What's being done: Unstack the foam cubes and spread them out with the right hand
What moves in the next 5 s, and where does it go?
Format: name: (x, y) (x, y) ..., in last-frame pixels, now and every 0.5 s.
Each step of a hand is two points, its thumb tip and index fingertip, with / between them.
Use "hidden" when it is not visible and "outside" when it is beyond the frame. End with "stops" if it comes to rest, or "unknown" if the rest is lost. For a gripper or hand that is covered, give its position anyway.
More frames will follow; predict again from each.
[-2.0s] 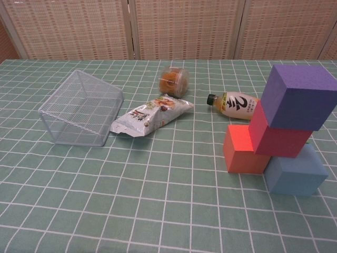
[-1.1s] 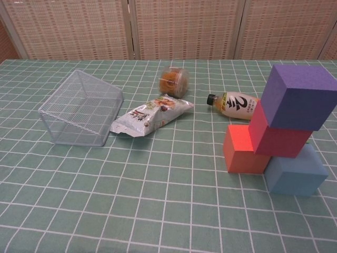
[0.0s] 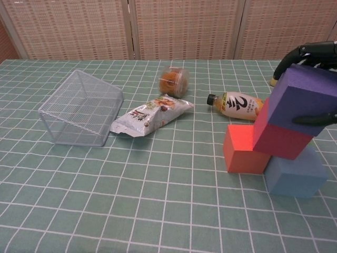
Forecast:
crimson foam cube: (284, 129) (281, 126) (281, 126) (281, 126) (281, 126) (287, 120) (324, 80) hidden hidden hidden hidden
green foam cube: (287, 139) (287, 139) (287, 139) (287, 139) (287, 139) (287, 139) (287, 139) (287, 139) (287, 139) (286, 140) (273, 142)
orange foam cube: (247, 149) (247, 149) (247, 149) (247, 149) (247, 149) (247, 149) (247, 149) (247, 149) (247, 149) (246, 149) (239, 150)
right robot hand: (293, 121)/(274, 79) outside outside outside (323, 149)/(291, 76) (293, 139)/(273, 98) outside outside outside (335, 167)/(309, 105) (319, 177)/(282, 119)

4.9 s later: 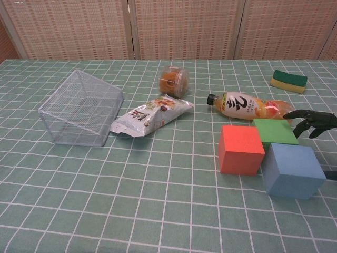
blue foam cube: (293, 171) (290, 175) (294, 170) (317, 142) (331, 122) (332, 112) (327, 116) stops
green foam cube: (274, 142) (266, 144) (261, 142) (264, 133) (266, 129) (266, 130) (266, 130) (266, 130) (275, 138) (284, 152) (304, 161)
orange foam cube: (241, 150) (230, 150) (222, 149) (220, 148) stops
right robot hand: (319, 174)/(283, 117) (316, 193)/(275, 131) (316, 193)/(276, 132) (331, 159)/(308, 115) outside outside (336, 148)/(311, 81) (290, 149)/(263, 96) (289, 147)/(270, 113) (298, 159)/(279, 127) (326, 171)/(302, 135)

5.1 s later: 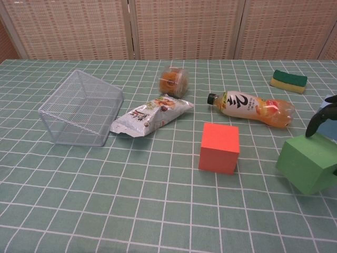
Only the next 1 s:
green foam cube: (309, 163) (319, 180) (322, 184)
right robot hand: (333, 173)/(307, 136) (336, 180)/(312, 121) outside

